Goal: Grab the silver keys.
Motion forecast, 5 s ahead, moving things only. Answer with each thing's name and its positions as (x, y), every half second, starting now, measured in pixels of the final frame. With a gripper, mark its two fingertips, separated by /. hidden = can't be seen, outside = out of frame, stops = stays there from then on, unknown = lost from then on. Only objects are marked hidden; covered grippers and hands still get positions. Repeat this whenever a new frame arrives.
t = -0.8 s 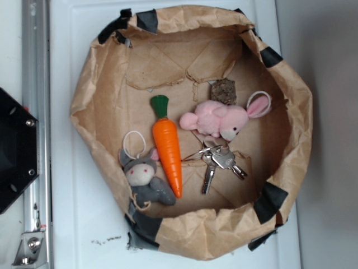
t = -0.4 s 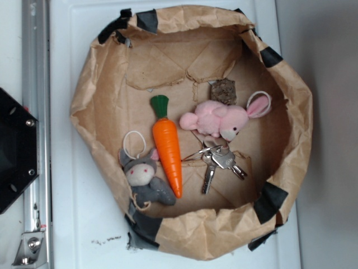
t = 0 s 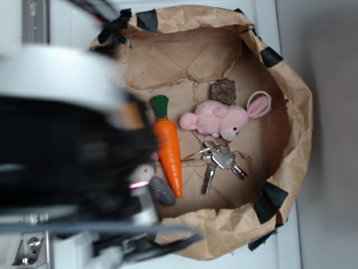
silver keys: (218, 162) (218, 162) (218, 162) (218, 162) (218, 162) (219, 162) (219, 163) (219, 163) (223, 167) (227, 172) (229, 174)
pink plush bunny: (223, 118) (223, 118) (223, 118) (223, 118) (223, 118) (223, 118) (223, 118) (223, 118) (230, 116) (236, 114) (238, 115)
black robot gripper: (95, 160)/(140, 160) (162, 130)/(215, 121) (163, 124)/(215, 111) (168, 126)/(220, 113) (193, 133)/(241, 120) (182, 124)/(232, 110) (172, 121)/(222, 110) (178, 133)/(222, 121) (197, 138)/(226, 128) (210, 137)/(224, 132) (211, 138)/(223, 134)

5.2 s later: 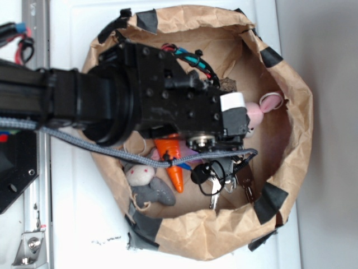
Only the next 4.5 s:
silver keys: (230, 174) (230, 174) (230, 174) (237, 174) (260, 168) (265, 165) (258, 167) (239, 172) (229, 142) (199, 130)
pink plush bunny: (239, 116) (239, 116) (239, 116) (245, 116) (263, 114) (265, 113) (265, 114) (263, 115) stops
brown rock: (225, 91) (225, 91) (225, 91) (227, 91) (233, 90) (236, 88) (237, 88) (238, 87) hidden (238, 87)
black robot gripper: (211, 138)/(223, 134) (180, 140)/(218, 133) (182, 140)/(224, 133) (202, 154)/(238, 147) (232, 155)/(257, 147) (247, 152)/(258, 150) (244, 149)/(251, 148) (228, 145)/(236, 143) (215, 112)/(224, 109) (185, 99)/(195, 96)

